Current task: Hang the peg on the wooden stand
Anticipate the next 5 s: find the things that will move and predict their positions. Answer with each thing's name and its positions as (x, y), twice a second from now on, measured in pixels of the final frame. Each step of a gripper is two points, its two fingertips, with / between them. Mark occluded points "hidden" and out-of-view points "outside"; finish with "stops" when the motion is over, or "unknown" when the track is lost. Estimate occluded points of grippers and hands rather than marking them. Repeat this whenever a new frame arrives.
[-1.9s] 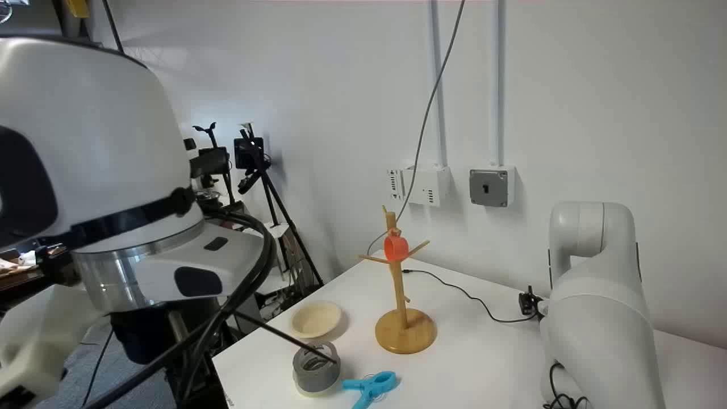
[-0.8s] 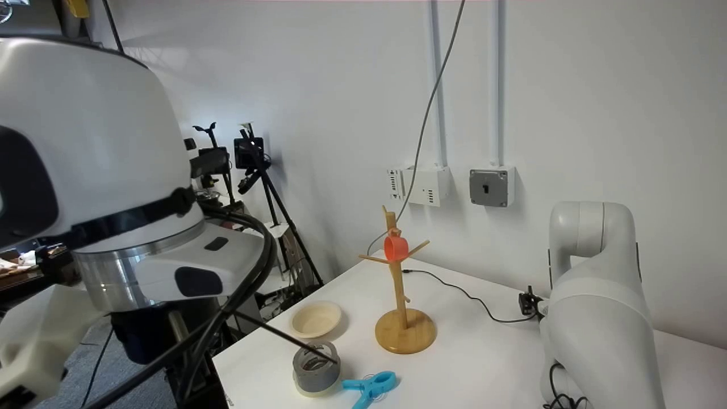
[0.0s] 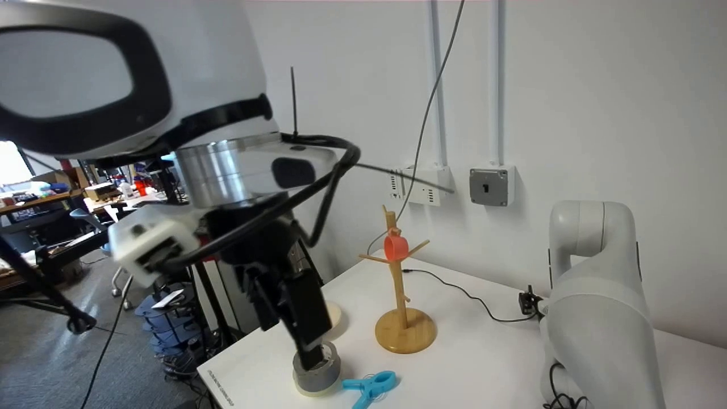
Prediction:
gripper: (311, 365)/(272, 330) (334, 347)/(292, 317) (319, 359)/(279, 333) (315, 351)/(283, 330) (323, 342)/(293, 321) (323, 350)/(294, 328) (341, 370)/(313, 346) (355, 372)/(333, 346) (373, 384)/(355, 355) (383, 397)/(367, 366) (377, 399)/(362, 369)

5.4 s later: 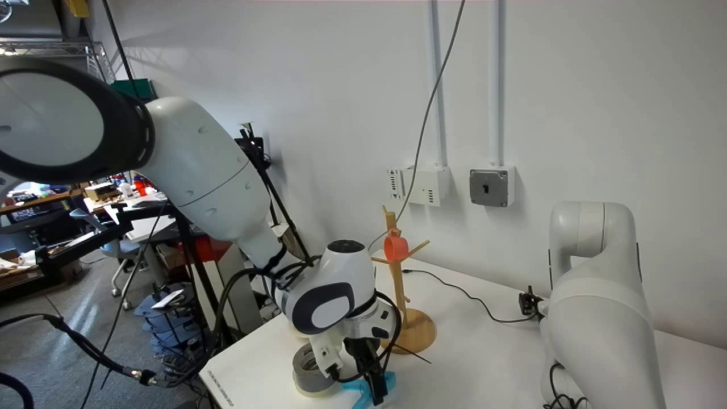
blue plastic peg: (370, 389) (371, 387) (371, 386) (373, 367) (353, 353) (353, 332) (356, 312) (359, 303) (369, 275) (382, 248) (391, 241)
gripper: (378, 402)/(362, 372) outside/(363, 382) (376, 400)/(365, 382) (382, 380)/(368, 367) (362, 364)/(346, 352) (371, 342)/(350, 331) (376, 318)/(352, 307) (376, 317)/(353, 306) (389, 283)/(366, 272) (396, 258)/(374, 245) (404, 253)/(382, 239)

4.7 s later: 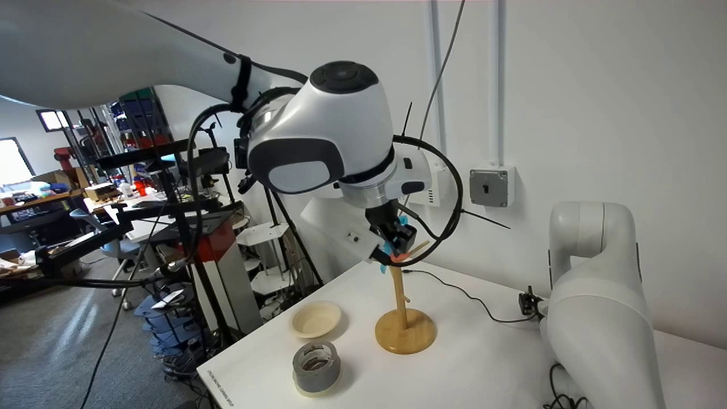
blue plastic peg: (386, 241) (394, 241) (396, 246) (402, 245) (403, 241) (399, 239) (394, 238) (392, 242) (391, 242) (416, 249) (410, 253)
gripper: (398, 255)/(376, 241) (406, 255)/(383, 241) (407, 263)/(385, 249) (414, 261)/(392, 247) (420, 258)/(397, 244) (410, 250)/(387, 237) (403, 254)/(381, 240) (398, 259)/(376, 245) (394, 259)/(373, 245) (399, 262)/(365, 241) (399, 266)/(365, 245)

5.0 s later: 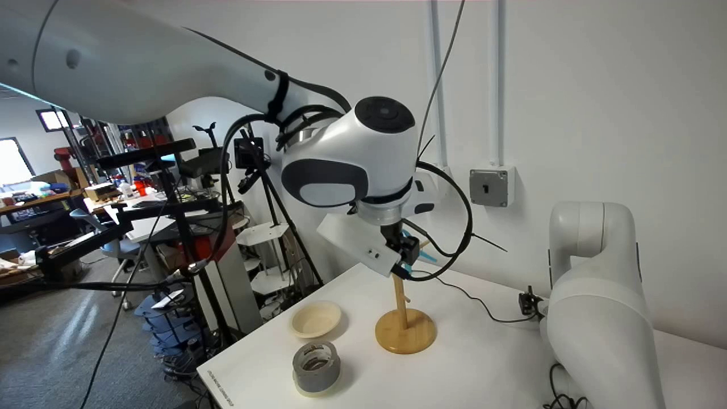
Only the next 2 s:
blue plastic peg: (410, 253) (395, 254) stops
gripper: (399, 266)/(365, 245) (397, 258)/(359, 244) (385, 229)/(347, 223) (366, 218)/(330, 215) (348, 219)/(314, 218)

